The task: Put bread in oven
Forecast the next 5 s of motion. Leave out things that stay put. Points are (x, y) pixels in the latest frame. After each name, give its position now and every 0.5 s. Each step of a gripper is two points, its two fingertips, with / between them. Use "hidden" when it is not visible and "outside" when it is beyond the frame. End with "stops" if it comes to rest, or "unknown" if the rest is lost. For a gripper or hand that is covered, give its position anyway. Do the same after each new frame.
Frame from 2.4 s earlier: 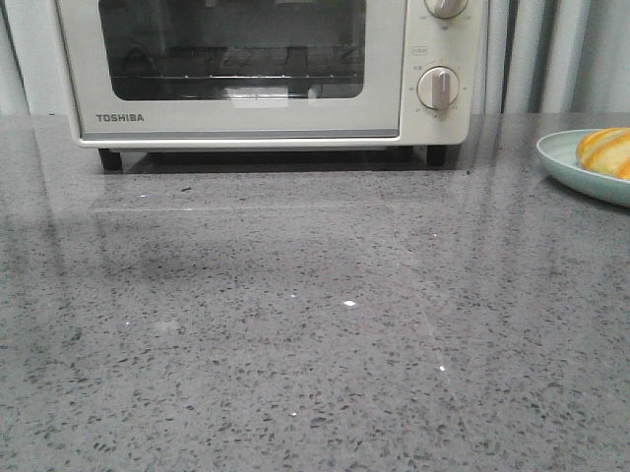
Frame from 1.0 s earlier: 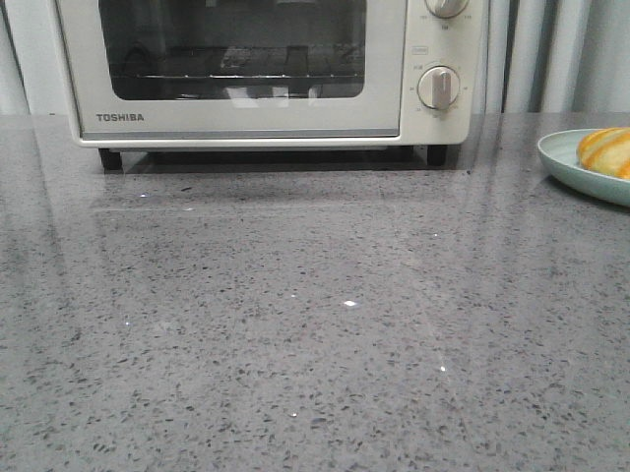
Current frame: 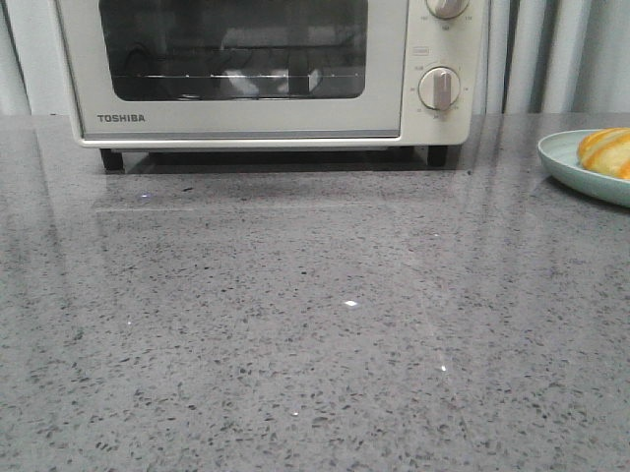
oven door with glass window: (237, 63) (236, 64) (232, 67) (229, 101) (224, 172) stops
left gripper: outside outside outside (180, 97)/(191, 85) (133, 210)/(148, 192) (96, 74)/(110, 53) outside outside outside outside outside
right gripper: outside outside outside outside outside outside outside (619, 130)/(628, 122) (621, 151)/(628, 142) outside outside

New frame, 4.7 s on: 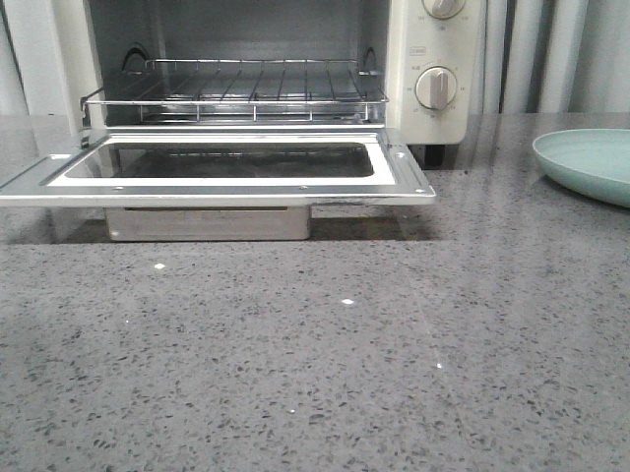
golden croissant: hidden hidden (274, 31) (258, 52) (257, 55) (260, 54) (256, 50) (259, 56) (260, 59) stops
right gripper: outside outside outside (246, 46)/(269, 41) (248, 57)/(269, 45) (258, 62)/(276, 42) (244, 48)/(271, 28) (220, 36)/(244, 22) outside outside outside

